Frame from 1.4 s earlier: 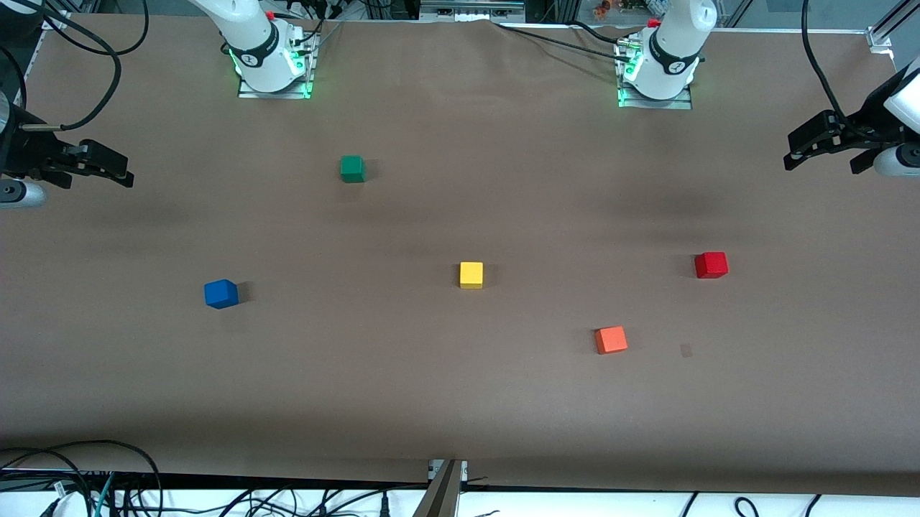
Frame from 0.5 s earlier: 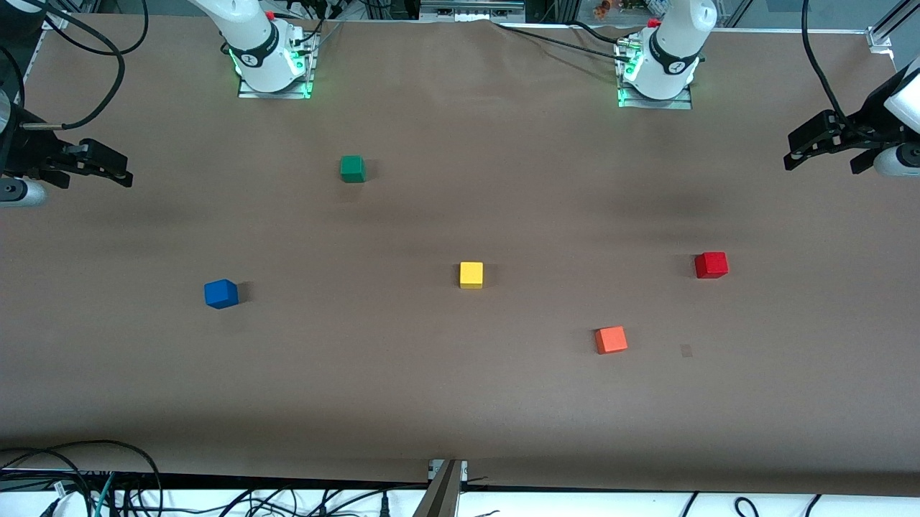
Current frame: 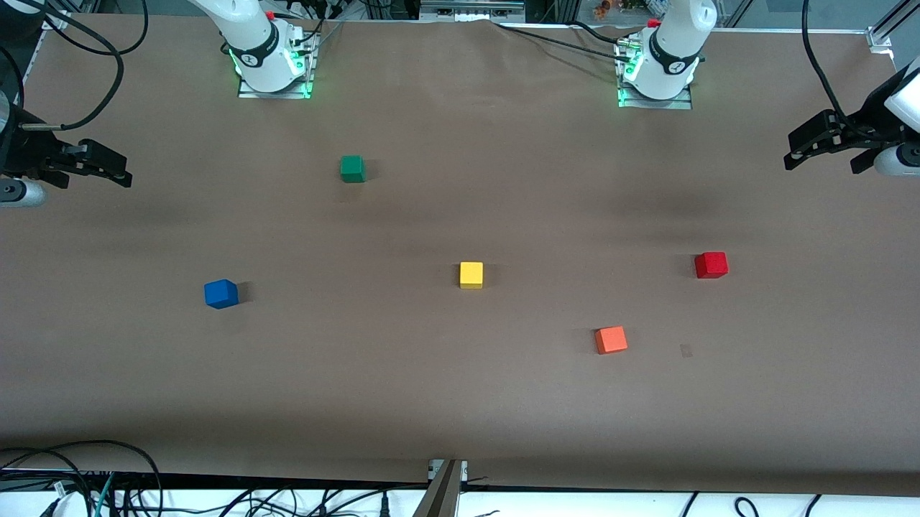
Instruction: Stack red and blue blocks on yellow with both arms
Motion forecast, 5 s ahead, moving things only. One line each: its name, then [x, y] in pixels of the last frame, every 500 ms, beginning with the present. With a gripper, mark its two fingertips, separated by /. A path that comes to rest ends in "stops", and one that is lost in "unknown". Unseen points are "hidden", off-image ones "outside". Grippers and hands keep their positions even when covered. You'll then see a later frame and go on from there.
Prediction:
red block: [710, 266] [710, 266] [710, 266] [710, 266] [710, 266] [710, 266] [710, 266] [710, 266] [710, 266] [702, 265] [689, 263]
robot's left gripper: [788, 164]/[850, 167] [790, 164]/[852, 167] [777, 168]/[836, 171] [766, 229]/[815, 235] [738, 244]/[782, 249] [716, 233]/[756, 238] [708, 255]/[747, 259] [704, 264]/[742, 263] [698, 268]/[735, 264] [689, 273]/[725, 269] [693, 273]/[725, 271]

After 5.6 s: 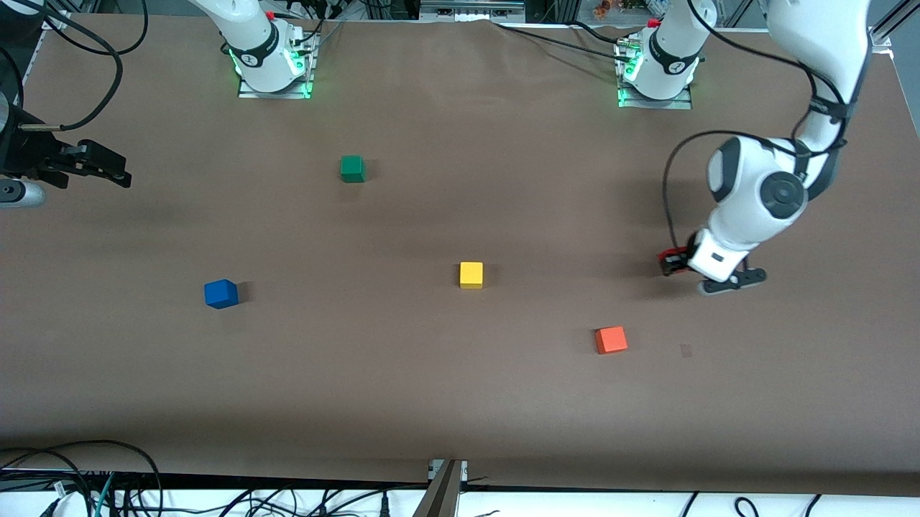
red block: [674, 261] [586, 250] [514, 249] [491, 255] [477, 254] [475, 264] stops
robot's left gripper: [666, 272]/[687, 267] [585, 263]/[605, 251] [511, 262]/[526, 244] [497, 269]/[507, 248] [479, 261]/[487, 240] [483, 279]/[488, 257] stops
robot's right gripper: [68, 183]/[126, 182] [68, 183]/[126, 182] [54, 185]/[112, 186] [55, 190]/[113, 192] [65, 197]/[122, 198] [91, 215]/[144, 216] [113, 234]/[163, 235] [136, 271]/[183, 267] [167, 294]/[209, 287] [182, 302]/[221, 295] [194, 297]/[231, 291]

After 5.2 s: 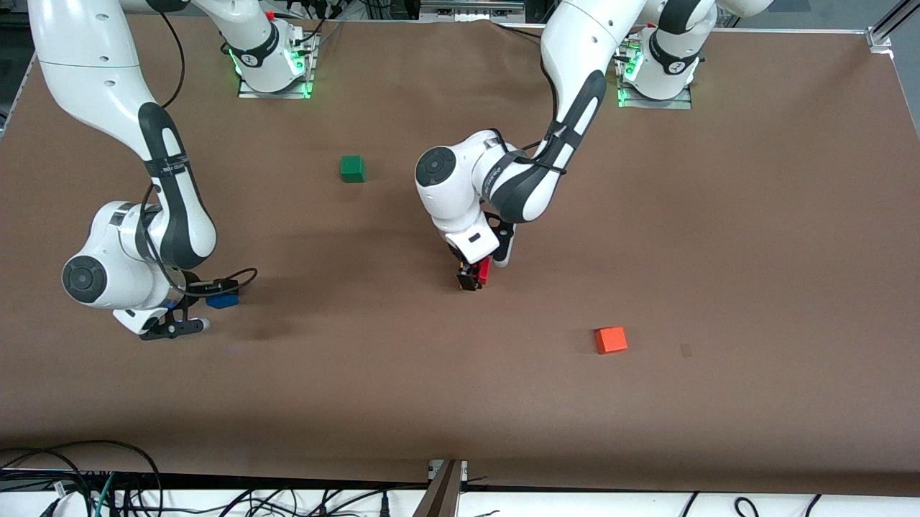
blue block: [221, 294] [222, 294] [234, 292] [245, 289] [272, 283] [344, 263] [419, 250] [462, 241] [472, 244] [475, 251] [475, 256]
robot's left gripper: [476, 285]/[485, 252] [479, 284]/[489, 249] [483, 292]/[491, 251] [474, 252]/[493, 210] [557, 141]/[601, 103] [639, 116]/[696, 91] [745, 110]/[807, 95] [801, 145]/[859, 135] [761, 159]/[819, 156] [781, 146]/[842, 145] [784, 155]/[845, 155]
robot's right gripper: [196, 295]/[232, 290] [206, 294]/[228, 291] [194, 294]/[217, 290] [207, 289]/[233, 287] [252, 279]/[278, 280] [331, 255]/[357, 259] [409, 244]/[434, 249] [452, 230]/[476, 236] [462, 244]/[486, 250] stops

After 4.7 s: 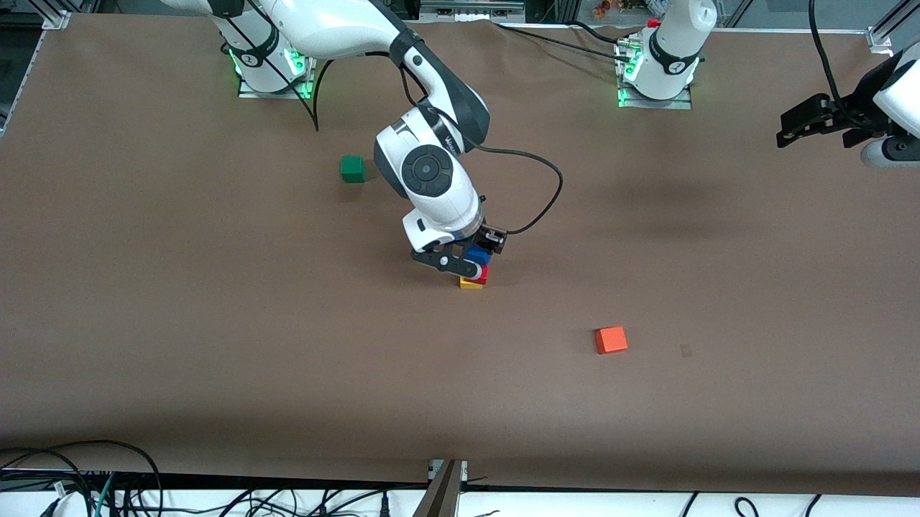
robot's left gripper: [780, 141]/[842, 141] [788, 179]/[849, 179] [779, 206]/[839, 207] [785, 202]/[846, 203] [766, 214]/[826, 217] [776, 209]/[837, 209] [811, 207]/[875, 208] [812, 207]/[876, 208] [802, 206]/[866, 208] stops
robot's right gripper: [466, 244]/[489, 251] [465, 249]/[487, 256] [466, 253]/[489, 260] [465, 254]/[488, 261] [465, 254]/[487, 262] [462, 257]/[485, 264] [460, 257]/[485, 265] [453, 254]/[491, 266] [420, 260]/[461, 276] [325, 246]/[371, 265] [216, 201]/[265, 217]

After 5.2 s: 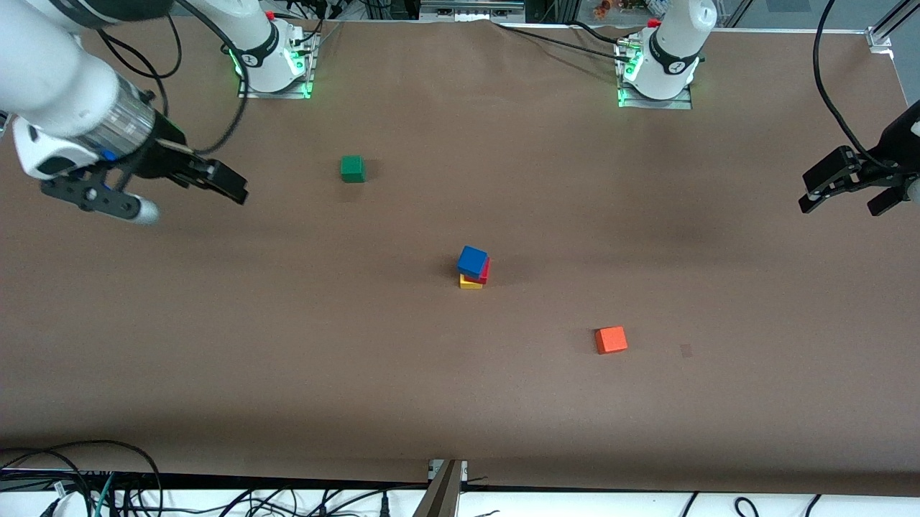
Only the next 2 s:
robot's right gripper: [189, 182]/[240, 198] [125, 151]/[181, 158] [102, 154]/[159, 157] stops

